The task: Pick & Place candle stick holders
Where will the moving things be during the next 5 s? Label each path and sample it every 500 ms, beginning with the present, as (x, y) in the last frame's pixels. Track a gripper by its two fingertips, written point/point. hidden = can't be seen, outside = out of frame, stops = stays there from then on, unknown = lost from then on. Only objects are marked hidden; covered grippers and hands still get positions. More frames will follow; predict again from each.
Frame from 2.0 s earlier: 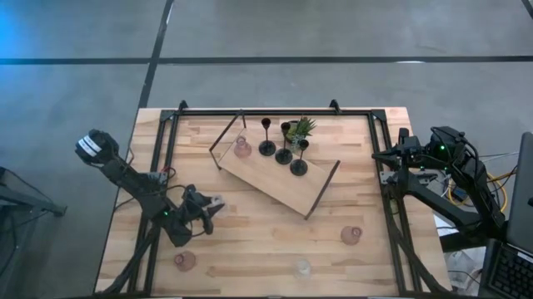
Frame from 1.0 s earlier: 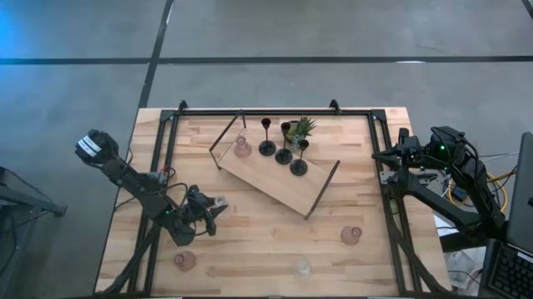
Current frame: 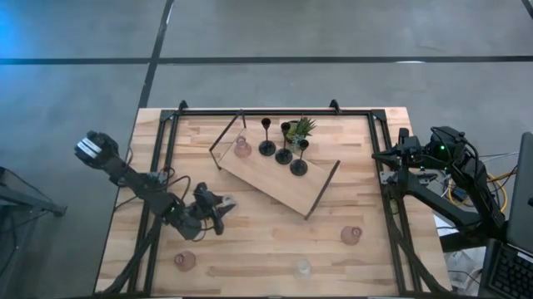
clear glass candle holder: (227, 203) (244, 196) (247, 184) (251, 172) (251, 165) (250, 163) stops
robot's left gripper: (232, 198)/(235, 204) (247, 188)/(251, 193) (258, 169)/(262, 174) (256, 158)/(261, 163) (254, 156)/(259, 160) (252, 155)/(257, 158) (252, 154)/(257, 157) (251, 154)/(257, 158) (251, 154)/(257, 159) (249, 153)/(259, 161) (249, 152)/(260, 161)

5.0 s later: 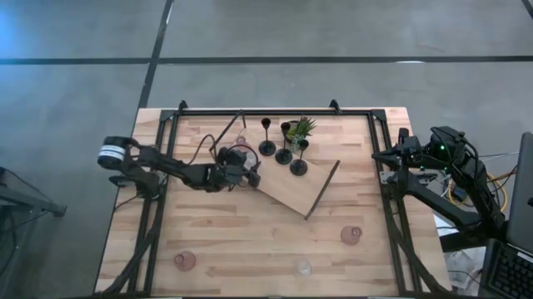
pink glass candle holder: (185, 261) (185, 261) (185, 261) (185, 261) (185, 261) (185, 261) (189, 261) (197, 256) (202, 251) stops
robot's left gripper: (249, 152)/(260, 161) (244, 157)/(256, 167) (235, 172)/(246, 183) (215, 216)/(218, 231) (185, 240)/(191, 252) (172, 260)/(179, 269) (174, 266)/(181, 275) (191, 252)/(197, 263) (204, 241)/(208, 254) (203, 244)/(206, 257) (206, 242)/(208, 251)

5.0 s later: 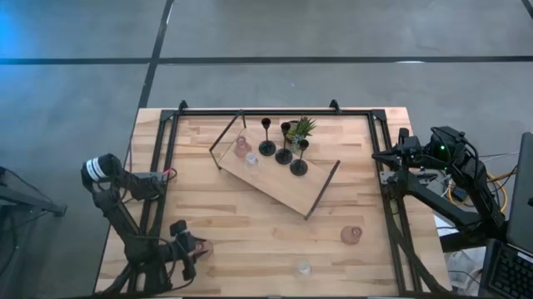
pink glass candle holder: (202, 248) (208, 233) (226, 214) (244, 195) (259, 179) stops
robot's left gripper: (206, 242)/(208, 251) (216, 224)/(219, 232) (241, 190)/(247, 197) (258, 178)/(264, 184) (262, 171)/(268, 178) (266, 170)/(271, 176) (267, 168)/(271, 174) (265, 166)/(270, 174) (263, 164)/(271, 174) (262, 159)/(271, 171) (264, 161)/(273, 175)

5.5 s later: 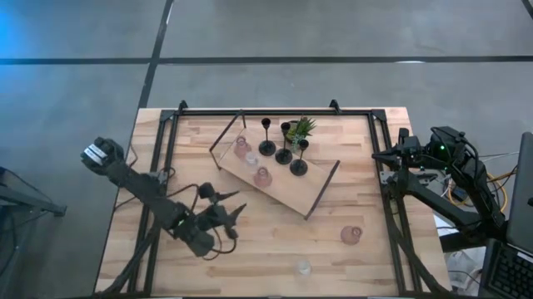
robot's left gripper: (239, 190)/(246, 202) (228, 214)/(230, 227) (243, 217)/(244, 229) (279, 228)/(278, 241) (284, 247)/(281, 259) (292, 258)/(287, 273) (296, 263)/(289, 280) (303, 263)/(297, 280) (306, 266)/(300, 281) (309, 265)/(303, 280) (309, 269)/(306, 277)

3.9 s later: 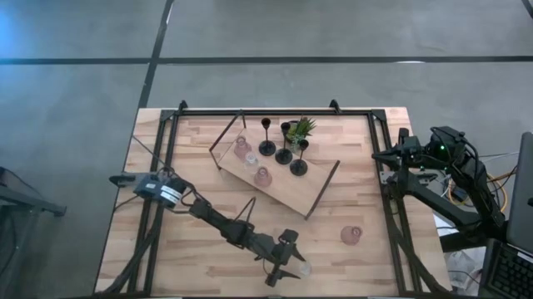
clear glass candle holder: (303, 268) (304, 266) (304, 264) (303, 256) (293, 234) (281, 205) (282, 187) (284, 181) stops
robot's left gripper: (306, 266)/(300, 281) (310, 265)/(303, 279) (309, 268)/(305, 278) (312, 255)/(310, 262) (298, 234)/(299, 241) (283, 197)/(285, 204) (285, 180)/(289, 186) (286, 172)/(292, 176) (283, 172)/(288, 176) stops

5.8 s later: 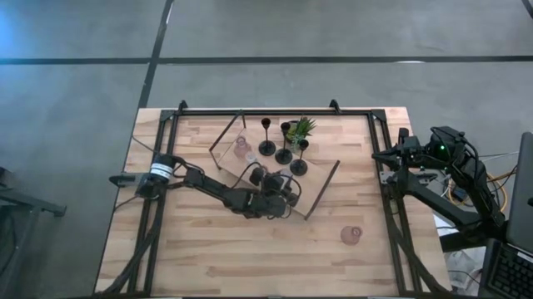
robot's left gripper: (283, 169)/(291, 174) (281, 165)/(293, 174) (292, 175)/(303, 186) (296, 185)/(297, 188) (301, 186)/(301, 186) (299, 180)/(299, 180) (306, 193)/(306, 193) (278, 204)/(278, 204) (244, 181)/(244, 181) (243, 172)/(243, 172) (255, 166)/(255, 166)

